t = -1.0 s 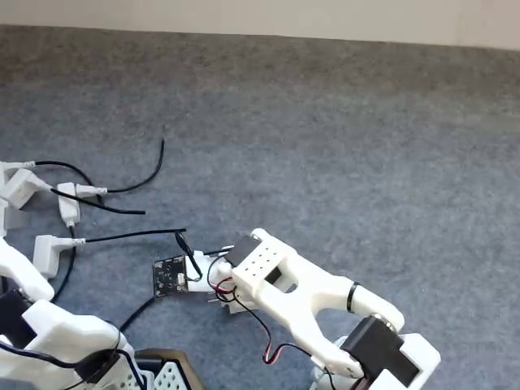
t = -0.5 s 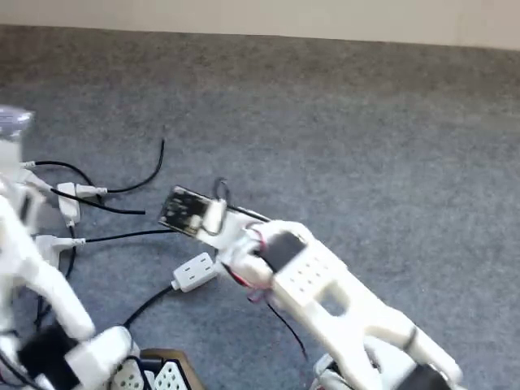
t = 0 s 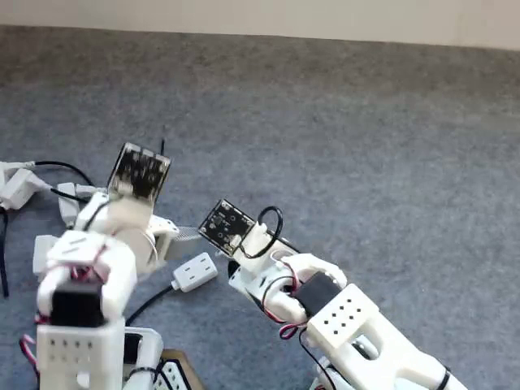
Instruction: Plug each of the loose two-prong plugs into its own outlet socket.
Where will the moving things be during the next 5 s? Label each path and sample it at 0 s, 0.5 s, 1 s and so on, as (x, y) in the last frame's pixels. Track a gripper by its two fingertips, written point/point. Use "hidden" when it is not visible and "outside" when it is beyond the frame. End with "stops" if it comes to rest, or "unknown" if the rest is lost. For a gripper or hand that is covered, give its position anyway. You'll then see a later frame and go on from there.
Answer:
white two-prong plug with short black cord: (227, 255) (228, 246) (229, 236) hidden (197, 245) (201, 253) (205, 259) stops
left gripper: (145, 227)/(201, 233) (157, 245)/(214, 255) (169, 262)/(227, 277) (91, 219)/(148, 216) outside outside outside outside outside outside (23, 212)/(60, 188)
right gripper: (228, 266)/(236, 254) (227, 256)/(236, 245) (226, 245)/(236, 235) (224, 245)/(235, 236) (191, 244)/(203, 236) (194, 252)/(207, 245) (198, 258)/(210, 251) (198, 260)/(210, 253) (198, 262)/(212, 254) (197, 251)/(214, 240) (219, 220)/(241, 205)

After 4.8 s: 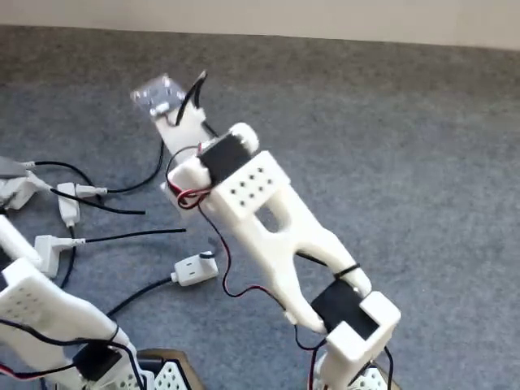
left gripper: (0, 203)/(29, 173) (50, 222)/(95, 205) (101, 241)/(161, 238) (118, 255)/(177, 256) (134, 269)/(190, 273) stops
right gripper: (192, 218)/(216, 201) (250, 222)/(270, 211) (308, 226)/(325, 220) (315, 230)/(329, 226) (317, 234)/(331, 230) (336, 261)/(347, 258) (337, 274)/(349, 271) stops

